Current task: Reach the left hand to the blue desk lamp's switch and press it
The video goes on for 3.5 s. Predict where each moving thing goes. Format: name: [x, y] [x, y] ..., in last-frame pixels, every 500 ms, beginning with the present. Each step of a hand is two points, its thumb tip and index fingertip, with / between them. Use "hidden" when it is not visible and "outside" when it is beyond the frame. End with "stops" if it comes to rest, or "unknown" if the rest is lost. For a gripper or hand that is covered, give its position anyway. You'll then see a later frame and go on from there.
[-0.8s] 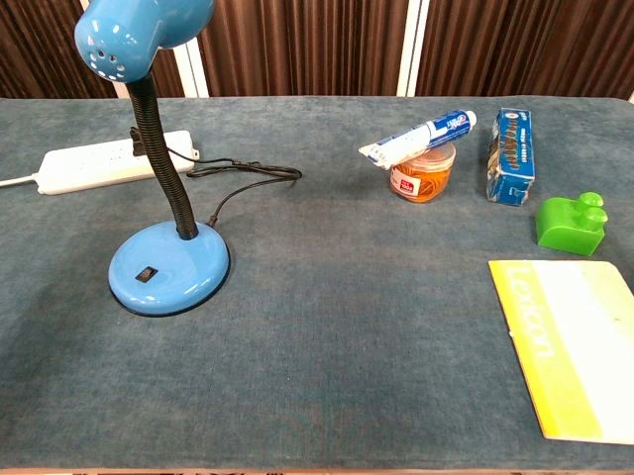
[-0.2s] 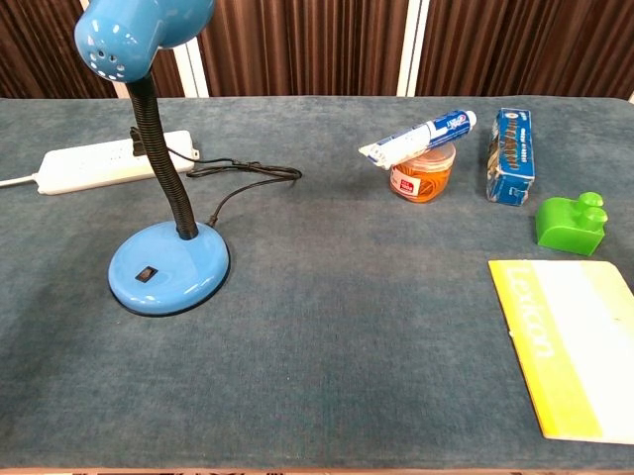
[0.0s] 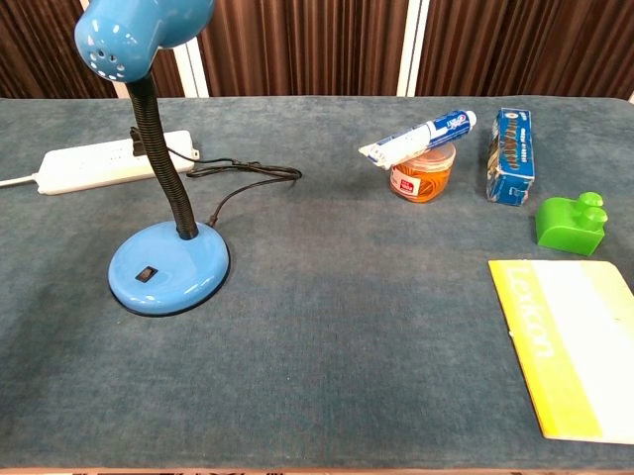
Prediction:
left robot hand: outside outside [0, 242]/[55, 193] [36, 283]/[102, 234] [67, 304]/[136, 257] [80, 308]/[146, 262] [84, 314]/[151, 267] [86, 318]/[154, 271]

